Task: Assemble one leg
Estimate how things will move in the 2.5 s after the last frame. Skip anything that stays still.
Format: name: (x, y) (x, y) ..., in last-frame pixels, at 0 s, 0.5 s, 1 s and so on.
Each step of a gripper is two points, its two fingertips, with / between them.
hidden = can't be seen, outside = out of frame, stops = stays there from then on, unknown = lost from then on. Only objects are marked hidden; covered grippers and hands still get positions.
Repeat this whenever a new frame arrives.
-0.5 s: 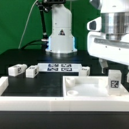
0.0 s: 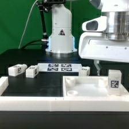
gripper: (104, 75)/(128, 78) (102, 77)/(127, 78) (109, 77)/(120, 78) (109, 76)/(118, 79) (112, 76)/(116, 79) (114, 75)/(114, 79)

